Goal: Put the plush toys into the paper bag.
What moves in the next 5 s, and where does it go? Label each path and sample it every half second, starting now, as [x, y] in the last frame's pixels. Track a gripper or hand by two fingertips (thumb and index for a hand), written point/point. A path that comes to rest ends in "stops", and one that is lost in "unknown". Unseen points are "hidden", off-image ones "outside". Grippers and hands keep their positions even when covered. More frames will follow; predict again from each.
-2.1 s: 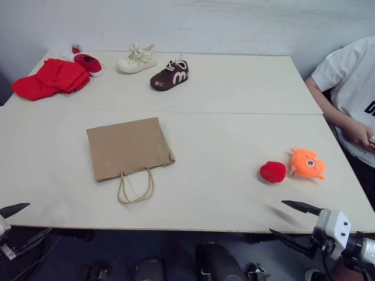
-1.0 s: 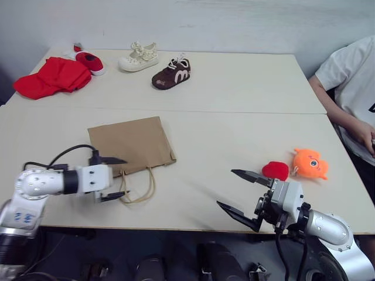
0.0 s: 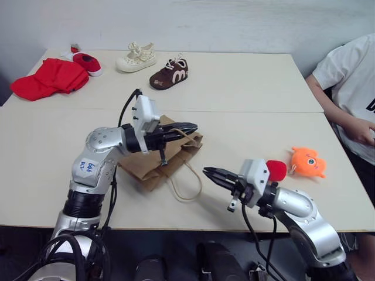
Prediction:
brown paper bag: [158, 152] [172, 152] [176, 146] [179, 146] [178, 147] [178, 147] [182, 145] [179, 144] [182, 144] [186, 145] [187, 144]
orange plush toy: [308, 163] [308, 163] [308, 163] [308, 163] [308, 163] [310, 162] [299, 156] [227, 142] [192, 152] [181, 153] [189, 155]
left gripper: [197, 125]/[197, 128] [208, 115]/[208, 118] [184, 76]/[185, 78] [186, 78]/[187, 81] [191, 87]/[192, 90] [195, 95]/[196, 97] [193, 96]/[195, 99] [196, 90]/[198, 92] [202, 89]/[204, 91] [205, 89]/[206, 92] [201, 88]/[202, 91]
right gripper: [204, 168]/[203, 171] [173, 162]/[172, 165] [166, 165]/[165, 167] [174, 160]/[171, 166] [274, 176]/[255, 186] [346, 182]/[318, 195] [302, 152]/[292, 164] [232, 141]/[230, 151] [192, 148]/[190, 156] [187, 149]/[183, 161] [241, 154]/[229, 180]
human hand: [374, 128]/[374, 146] [374, 127]/[374, 146] [374, 128]/[373, 146] [374, 132]/[374, 149] [373, 131]/[373, 146] [373, 132]/[373, 145] [374, 133]/[374, 147] [374, 128]/[374, 145] [374, 127]/[374, 144] [374, 127]/[373, 146] [373, 129]/[366, 151]

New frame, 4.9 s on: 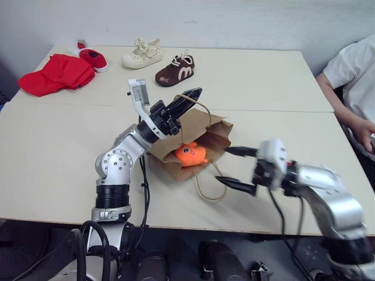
brown paper bag: [187, 143] [184, 144] [189, 143] [185, 144] [185, 144] [185, 143] [184, 142] [183, 141] [218, 131] [213, 138] [215, 141]
orange plush toy: [190, 155] [186, 155] [191, 155] [187, 155] [185, 155] [184, 155] [184, 153] [185, 152] [221, 129] [215, 138] [217, 143]
red plush toy: [275, 171] [275, 171] [279, 169] [212, 145] [195, 139] [195, 139] [195, 138] [196, 138] [223, 121] hidden hidden
left gripper: [201, 88]/[202, 90] [199, 90]/[200, 93] [200, 91]/[202, 93] [200, 90]/[202, 92] [207, 90]/[208, 93] [203, 91]/[204, 93] [198, 90]/[199, 92] [193, 89]/[195, 91] [178, 64]/[180, 67] [177, 81]/[182, 89] [175, 97]/[184, 111]
right gripper: [224, 149]/[214, 177] [309, 172]/[288, 192] [278, 163]/[268, 179] [210, 146]/[207, 153] [190, 139]/[187, 145] [197, 144]/[191, 153] [203, 156]/[199, 161] [209, 167]/[208, 169] [255, 56]/[254, 59] [249, 96]/[247, 102] [256, 127]/[253, 140]
human hand: [374, 129]/[370, 152] [367, 131]/[350, 148] [374, 130]/[364, 149] [374, 122]/[370, 144] [374, 120]/[374, 140] [374, 121]/[374, 140] [374, 121]/[374, 139] [374, 121]/[374, 139] outside outside outside

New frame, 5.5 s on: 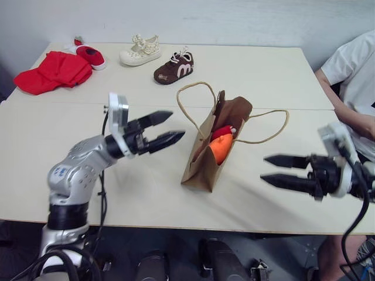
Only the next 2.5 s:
brown paper bag: [216, 143] [214, 142] [205, 136] [210, 136] [201, 166] [198, 167]
orange plush toy: [219, 149] [216, 148] [202, 142] [204, 141] [190, 167] [188, 168]
red plush toy: [223, 134] [221, 133] [211, 129] [220, 127] [211, 158] [208, 158]
left gripper: [173, 112]/[185, 132] [175, 141]/[188, 166] [182, 135]/[204, 157] [189, 142]/[192, 146] [169, 156]/[172, 159] [141, 160]/[147, 180]
right gripper: [263, 159]/[260, 177] [219, 176]/[217, 180] [189, 169]/[189, 172] [225, 173]/[224, 175] [278, 200]/[277, 202] [284, 178]/[278, 199]
human hand: [374, 125]/[374, 141] [374, 127]/[374, 143] [374, 126]/[374, 141] [374, 125]/[372, 146] [374, 129]/[369, 148] [374, 132]/[367, 145]

